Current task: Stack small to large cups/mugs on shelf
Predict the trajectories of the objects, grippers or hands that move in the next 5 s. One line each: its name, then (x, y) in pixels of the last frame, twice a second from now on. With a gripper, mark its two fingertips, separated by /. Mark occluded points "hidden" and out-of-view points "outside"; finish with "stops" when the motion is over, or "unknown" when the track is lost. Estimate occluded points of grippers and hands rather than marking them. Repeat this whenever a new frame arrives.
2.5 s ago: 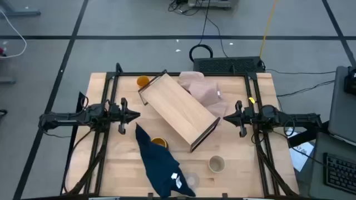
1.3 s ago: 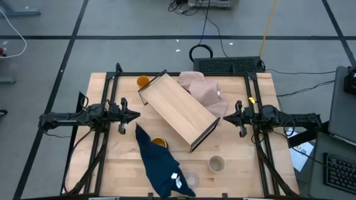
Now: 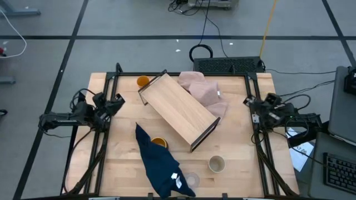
robot's left gripper: (125, 102)/(125, 103) (119, 97)/(118, 98) (117, 92)/(116, 93) (130, 98)/(130, 98) (154, 119)/(154, 120) (159, 135)/(160, 140) (165, 165)/(169, 170) (166, 169)/(171, 175) (170, 158)/(174, 165) (171, 159)/(173, 166) (174, 156)/(175, 163)
robot's right gripper: (250, 104)/(250, 104) (262, 99)/(262, 99) (261, 96)/(261, 96) (244, 97)/(244, 97) (238, 99)/(237, 99) (238, 104)/(235, 102) (233, 108)/(231, 107) (233, 110)/(230, 109) (233, 111)/(231, 110) (234, 113)/(231, 112) (234, 114)/(232, 113)

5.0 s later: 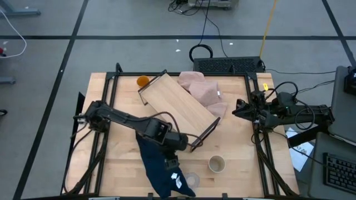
dark blue cloth: (162, 166) (162, 166) (162, 166) (162, 166) (162, 166) (162, 166) (163, 166) (166, 167) (168, 163) (156, 142) (146, 129)
robot's left gripper: (174, 156)/(175, 163) (174, 158)/(175, 165) (172, 159)/(173, 166) (175, 157)/(176, 164) (172, 160)/(173, 166) (170, 164)/(172, 168) (171, 165)/(171, 165) (176, 160)/(176, 160) (167, 149)/(167, 149) (147, 123)/(147, 123) (134, 106)/(134, 106)
robot's right gripper: (234, 114)/(232, 113) (236, 115)/(233, 114) (236, 115)/(233, 113) (236, 115)/(233, 113) (237, 114)/(235, 113) (237, 114)/(234, 113) (237, 114)/(234, 113) (235, 115)/(232, 114) (232, 117)/(230, 116) (228, 120)/(226, 118) (227, 121)/(225, 119)

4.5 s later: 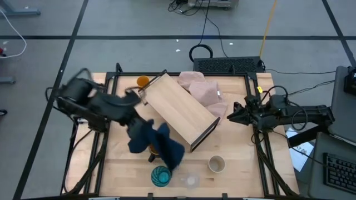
dark blue cloth: (157, 143) (147, 129) (139, 127) (132, 126) (139, 145) (136, 151) (134, 152) (132, 154) (131, 155) (129, 157) (128, 157)
robot's left gripper: (149, 125)/(149, 125) (135, 107)/(135, 107) (123, 96)/(123, 96) (127, 106)/(127, 106) (129, 137)/(129, 137) (118, 149)/(118, 149) (109, 156)/(109, 156) (106, 167)/(106, 167) (113, 167)/(113, 168) (114, 163)/(117, 168) (119, 155)/(124, 161)

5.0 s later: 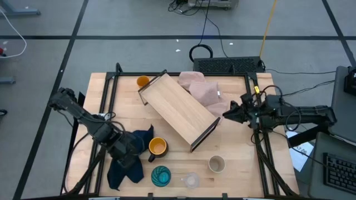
robot's left gripper: (119, 155)/(124, 161) (142, 136)/(147, 141) (170, 120)/(172, 125) (176, 110)/(177, 115) (178, 105)/(178, 110) stops
robot's right gripper: (224, 116)/(223, 115) (226, 111)/(225, 109) (228, 100)/(226, 98) (225, 98)/(226, 94) (226, 104)/(228, 101) (227, 105)/(229, 101) (226, 111)/(228, 104) (224, 114)/(227, 107) (220, 110)/(223, 104) (220, 112)/(223, 106) (221, 113)/(223, 109)

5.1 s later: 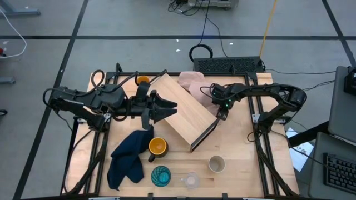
pink cloth: (204, 93) (205, 92) (206, 91) (211, 81) (224, 69) (228, 82) (229, 100) (229, 111) (229, 113) stops
robot's right gripper: (222, 113)/(223, 110) (225, 110)/(225, 110) (222, 94)/(222, 94) (222, 66)/(222, 66) (237, 49)/(237, 49) (246, 66)/(246, 66) (240, 100)/(240, 100) (243, 125)/(243, 125) (238, 131)/(239, 129) (234, 132)/(239, 126) (225, 117)/(228, 111)

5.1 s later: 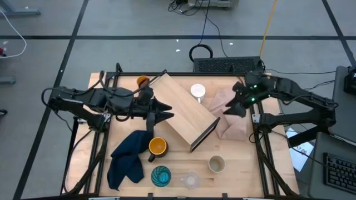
robot's left gripper: (173, 108)/(175, 114) (160, 100)/(164, 106) (151, 119)/(154, 125) (147, 131)/(152, 137) (148, 133)/(152, 140) (155, 137)/(159, 143) (155, 134)/(159, 141) (153, 134)/(157, 140) (156, 139)/(157, 140) (155, 140)/(155, 140) (150, 138)/(150, 138)
robot's right gripper: (223, 113)/(225, 107) (218, 103)/(218, 96) (216, 103)/(216, 96) (215, 103)/(215, 96) (215, 103)/(215, 96) (216, 103)/(216, 96) (218, 106)/(217, 99) stops

